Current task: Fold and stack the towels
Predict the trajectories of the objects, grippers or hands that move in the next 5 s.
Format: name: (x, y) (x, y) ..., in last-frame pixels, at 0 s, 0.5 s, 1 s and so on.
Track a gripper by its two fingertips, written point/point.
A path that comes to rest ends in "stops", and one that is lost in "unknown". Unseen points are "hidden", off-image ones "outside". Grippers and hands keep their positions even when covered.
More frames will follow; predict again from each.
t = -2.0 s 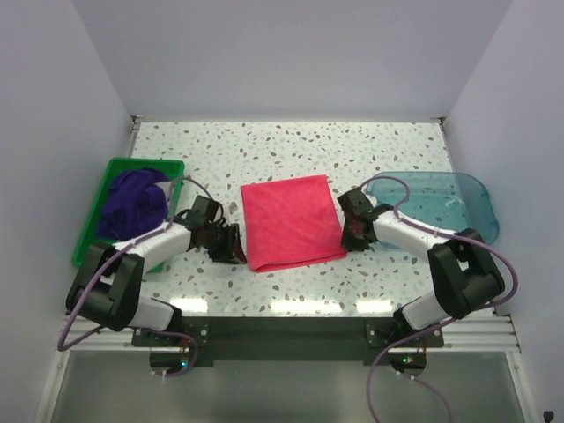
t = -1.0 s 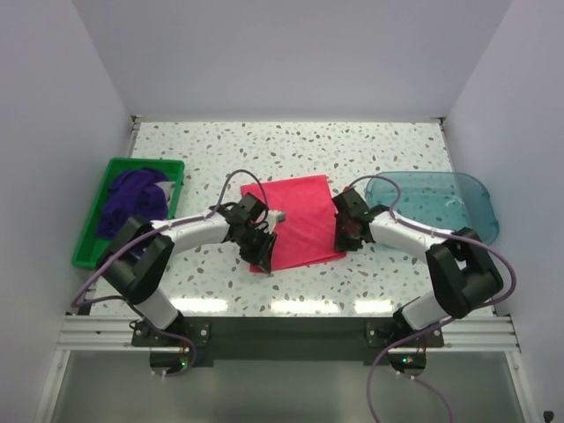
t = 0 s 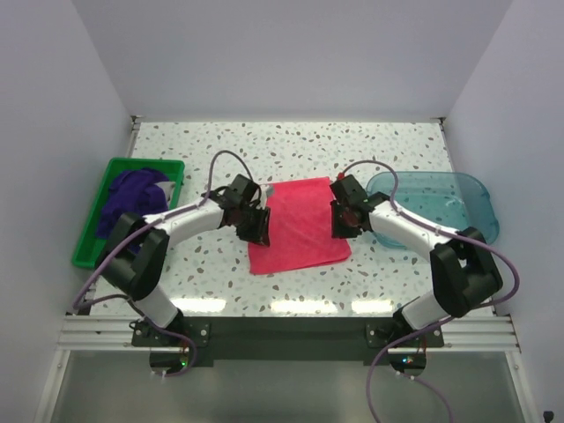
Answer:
red towel: (297, 226) (287, 236) stops
robot's left gripper: (263, 244)/(269, 245) (249, 264)/(256, 265) (244, 216)/(256, 217) (245, 222)/(253, 222) (244, 221)/(253, 221) (240, 184)/(255, 189) (239, 186)/(250, 194) (240, 189)/(249, 198) (241, 189)/(248, 196) (240, 192)/(245, 197) (241, 195)/(241, 195)
robot's right gripper: (333, 236)/(338, 236) (331, 267)/(336, 266) (317, 207)/(322, 206) (313, 198)/(317, 197) (319, 194)/(323, 193) (316, 179)/(326, 171) (316, 186)/(320, 180) (316, 189)/(320, 184) stops

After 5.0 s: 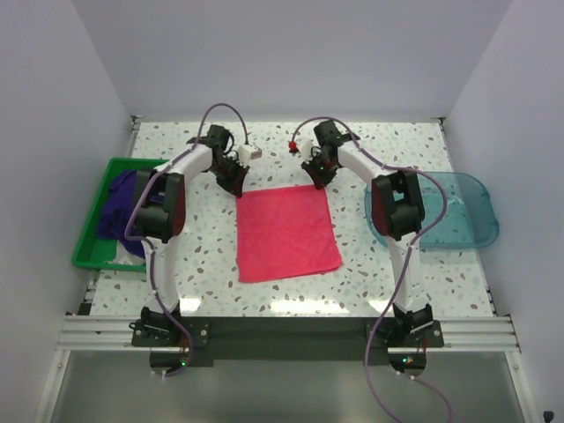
red towel: (287, 234) (282, 213) (280, 217) (280, 225) (280, 228) (280, 229) (280, 230) stops
robot's left gripper: (241, 196)/(241, 196) (239, 172)/(239, 172) (230, 179)/(230, 179) (232, 213)/(232, 213) (233, 222)/(233, 222) (232, 223)/(232, 223) (233, 235)/(233, 235) (232, 232)/(232, 232) (233, 243)/(233, 243) (229, 248)/(241, 249) (239, 232)/(253, 233)
robot's right gripper: (318, 187)/(318, 187) (324, 172)/(325, 172) (324, 176)/(325, 176) (329, 203)/(329, 203) (327, 218)/(327, 218) (327, 218)/(327, 218) (326, 225)/(326, 225) (327, 226)/(327, 225) (327, 230)/(327, 230) (322, 243)/(330, 238) (316, 236)/(326, 231)

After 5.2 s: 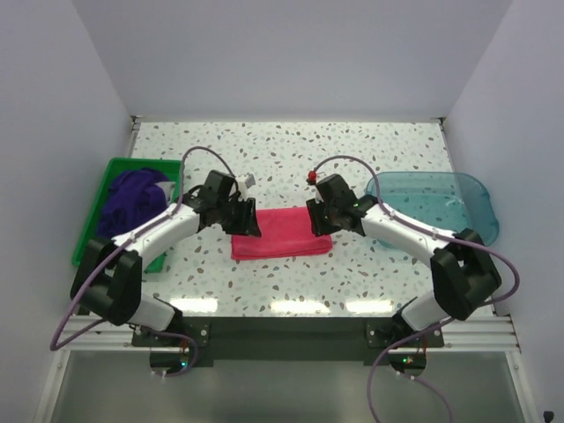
red towel: (280, 234) (281, 234) (281, 235) (281, 236) (281, 237) (278, 236) (269, 235) (263, 236) stops
robot's left gripper: (251, 234)/(261, 235) (245, 254)/(250, 254) (241, 250)/(248, 250) (237, 257)/(241, 257) (236, 257)/(240, 257) (235, 257)/(238, 257) (212, 240)/(229, 238) (256, 222)/(281, 232) (239, 233)/(264, 240) (230, 223)/(257, 223) (244, 222)/(258, 224)
robot's right gripper: (313, 231)/(321, 228) (316, 245)/(325, 243) (319, 241)/(328, 238) (321, 251)/(327, 249) (317, 223)/(323, 222) (317, 216)/(321, 215) (315, 204)/(335, 201) (342, 216)/(373, 214) (339, 236)/(368, 234) (323, 237)/(348, 234) (321, 235)/(346, 232)

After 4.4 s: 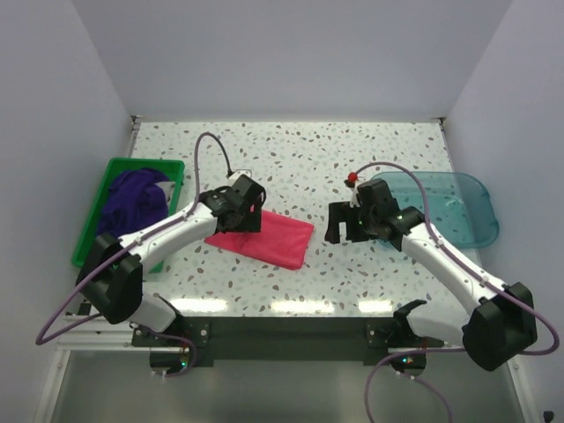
red towel: (263, 236) (263, 236) (263, 236) (262, 236) (259, 236) (259, 236) (256, 235) (254, 235) stops
robot's left gripper: (226, 225)/(253, 226) (240, 222)/(261, 224) (239, 222)/(242, 222) (209, 232)/(211, 231) (192, 243)/(206, 241) (199, 223)/(209, 221) (213, 222)/(216, 222) (201, 215)/(226, 214) (267, 237)/(289, 251) (276, 258)/(291, 274) (282, 261)/(282, 261)
robot's right gripper: (325, 238)/(351, 234) (321, 235)/(346, 232) (321, 235)/(346, 232) (321, 236)/(346, 232) (320, 237)/(345, 233) (320, 238)/(345, 233) (320, 237)/(345, 233) (322, 234)/(349, 232) (333, 228)/(362, 231) (342, 236)/(372, 240) (333, 233)/(361, 240)

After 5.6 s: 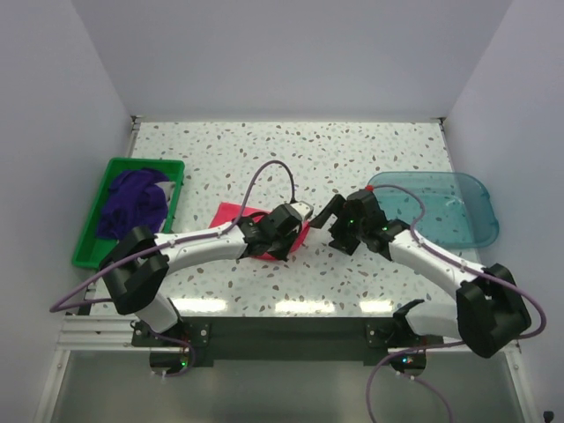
red towel: (260, 232) (260, 232) (260, 233) (267, 231) (322, 225) (373, 213) (389, 208) (400, 209) (410, 213) (415, 215) (418, 215)
robot's left gripper: (287, 252)/(287, 252) (288, 254)/(288, 254) (288, 254)/(291, 256) (274, 231)/(300, 243) (225, 214)/(253, 221) (212, 216)/(242, 223) (209, 213)/(239, 220) stops
robot's right gripper: (308, 225)/(328, 243) (291, 234)/(308, 252) (294, 242)/(294, 243) (304, 226)/(305, 227) (359, 204)/(359, 204) (413, 193)/(414, 193) (437, 189)/(437, 189) (441, 192)/(441, 192) (443, 194)/(443, 194) (448, 199)/(452, 198) (457, 202)/(472, 201)

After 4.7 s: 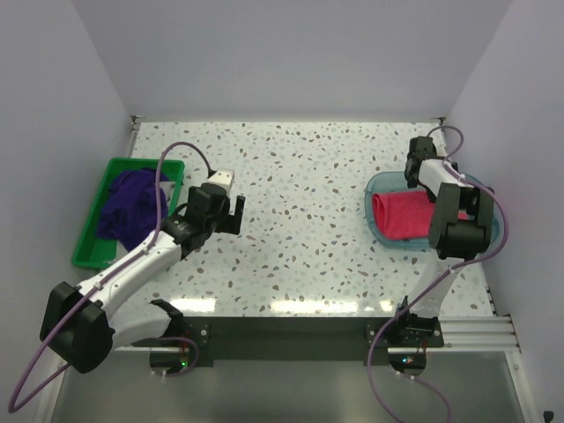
purple towel: (133, 205) (133, 205) (133, 205) (133, 205) (133, 205) (133, 205) (136, 208) (137, 210) (137, 209) (169, 136) (285, 133)
robot's left gripper: (206, 212)/(236, 219) (207, 217)/(236, 224) (207, 218)/(237, 225) (207, 218)/(237, 225) (208, 218)/(237, 226) (200, 200)/(231, 202) (120, 206)/(146, 190) (117, 208)/(128, 200) (110, 173)/(110, 173) (170, 69)/(170, 69) (268, 90)/(268, 90)
robot's right gripper: (453, 203)/(466, 199) (442, 203)/(455, 204) (430, 204)/(437, 207) (432, 209)/(440, 215) (436, 209)/(446, 216) (373, 177)/(402, 183) (320, 214)/(347, 209) (322, 223)/(349, 216) (325, 224)/(352, 217) (331, 212)/(361, 205) (357, 188)/(392, 185)

